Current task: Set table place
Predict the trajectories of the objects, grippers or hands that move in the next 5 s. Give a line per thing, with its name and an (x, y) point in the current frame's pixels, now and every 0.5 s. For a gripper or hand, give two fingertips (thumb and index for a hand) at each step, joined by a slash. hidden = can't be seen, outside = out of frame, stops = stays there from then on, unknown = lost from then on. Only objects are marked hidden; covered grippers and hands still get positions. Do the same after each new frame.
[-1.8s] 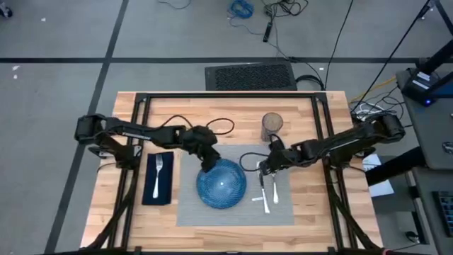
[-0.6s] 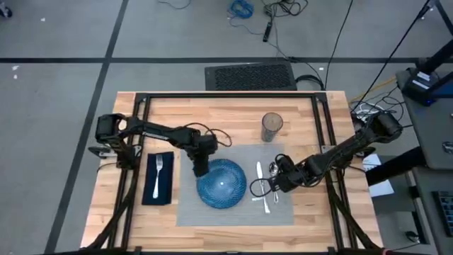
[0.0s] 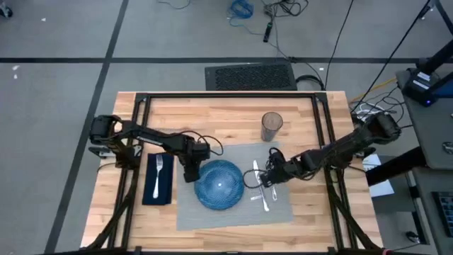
silver knife: (260, 186) (264, 188) (268, 191) stops
silver spoon: (273, 178) (275, 181) (279, 185) stops
left gripper: (191, 169)/(193, 166) (194, 169)/(195, 166) (197, 167)/(198, 165) (197, 167)/(199, 165) (197, 167)/(199, 165) (197, 167)/(199, 165) (197, 168)/(199, 166) (197, 171)/(198, 169) (197, 170)/(198, 168) (194, 168)/(195, 166) (176, 170)/(178, 167)
human hand: outside outside outside outside outside outside outside outside (64, 104)/(59, 114) (143, 16)/(142, 23) (191, 10)/(188, 15)

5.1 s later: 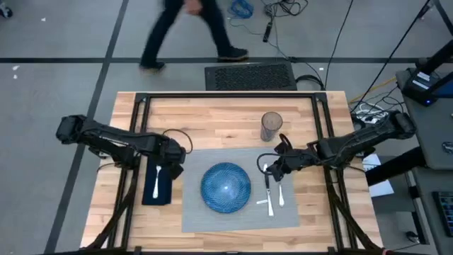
navy napkin: (158, 178) (159, 179) (160, 180) (164, 183) (167, 186) stops
silver fork: (158, 175) (158, 176) (159, 176) (164, 180) (167, 182) stops
left gripper: (172, 170)/(174, 167) (168, 176)/(170, 174) (164, 182)/(166, 180) (168, 187)/(170, 185) (172, 189)/(174, 186) (181, 184)/(183, 182) (193, 173)/(195, 171) (193, 169)/(195, 167) (194, 167)/(196, 165) (206, 164)/(207, 161) (214, 160)/(216, 158)
right gripper: (268, 171)/(266, 169) (270, 171)/(269, 169) (273, 171)/(271, 169) (273, 171)/(272, 169) (273, 171)/(272, 168) (272, 170)/(271, 167) (272, 165)/(270, 162) (272, 165)/(270, 162) (272, 165)/(270, 162) (269, 162)/(268, 160) (271, 144)/(271, 142)

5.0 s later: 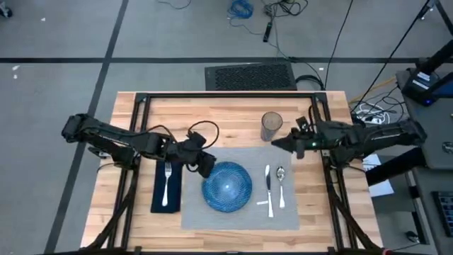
translucent gray cup: (271, 127) (271, 127) (271, 127) (271, 127) (281, 126) stops
left gripper: (214, 160)/(216, 158) (215, 159)/(216, 157) (210, 159)/(212, 157) (207, 159)/(209, 157) (205, 160)/(206, 158) (204, 160)/(205, 158) (203, 160)/(204, 158) (202, 160)/(204, 158) (202, 160)/(204, 158) (210, 160)/(212, 158) (206, 151)/(206, 149)
right gripper: (271, 144)/(271, 142) (278, 128)/(278, 123) (273, 132)/(273, 121) (265, 128)/(267, 118) (274, 128)/(275, 121) (275, 130)/(276, 122) (275, 131)/(277, 124) (275, 130)/(278, 120) (276, 124)/(278, 117) (276, 133)/(277, 126) (275, 125)/(276, 119)

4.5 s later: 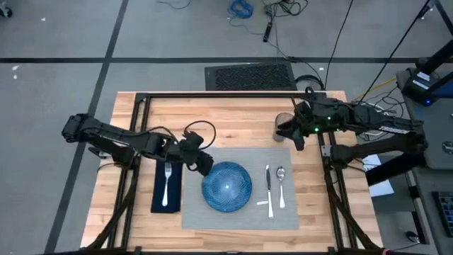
left gripper: (210, 160)/(212, 158) (206, 151)/(206, 149) (201, 142)/(201, 140) (197, 142)/(197, 140) (189, 148)/(189, 145) (185, 151)/(185, 148) (185, 152)/(185, 149) stops
right gripper: (276, 133)/(277, 126) (275, 125)/(276, 119) (273, 118)/(274, 111) (283, 117)/(283, 110) (290, 128)/(289, 120) (301, 131)/(299, 123) (302, 132)/(300, 124) (294, 141)/(292, 134) (290, 150)/(287, 143) (287, 152)/(285, 145) (285, 153)/(283, 147)

